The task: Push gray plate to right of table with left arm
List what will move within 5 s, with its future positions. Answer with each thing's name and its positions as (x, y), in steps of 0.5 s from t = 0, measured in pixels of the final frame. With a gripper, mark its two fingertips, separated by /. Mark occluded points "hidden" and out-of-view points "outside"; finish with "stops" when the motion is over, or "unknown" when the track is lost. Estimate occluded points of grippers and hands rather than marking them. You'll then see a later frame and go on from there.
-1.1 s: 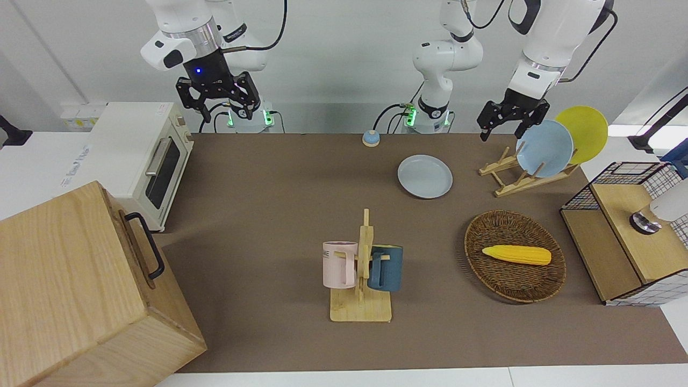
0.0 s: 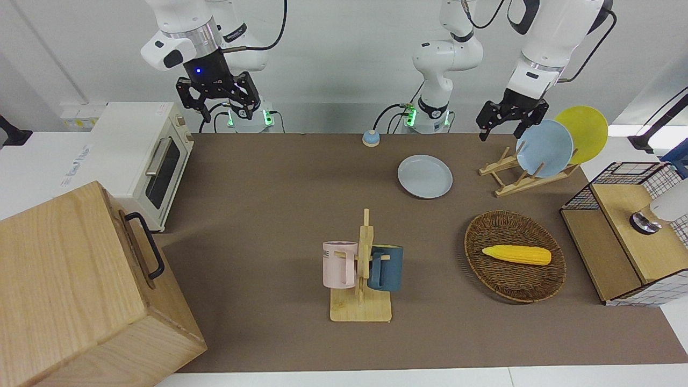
gray plate: (425, 176) (425, 176) (425, 176) (425, 176) (425, 176) (424, 176) (423, 177) (414, 179) (389, 181) (364, 181) (343, 181)
right gripper: (483, 141)/(517, 139) (481, 141)/(515, 139) (476, 146)/(509, 144) (462, 167)/(490, 164) (446, 176)/(455, 175) (443, 176)/(446, 175) (444, 175)/(448, 174) (436, 176)/(439, 175) (410, 175)/(413, 174) (386, 173)/(389, 173) (365, 172)/(368, 172)

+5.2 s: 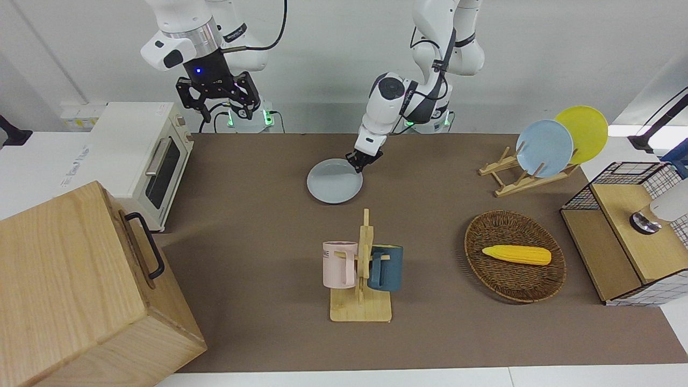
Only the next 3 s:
gray plate: (334, 181) (327, 181) (322, 183) stops
right gripper: (357, 172)/(360, 172) (350, 172)/(353, 172) (343, 174)/(346, 173) (340, 171)/(360, 168) (367, 176)/(398, 173) (422, 178)/(455, 176) (458, 164)/(493, 163)

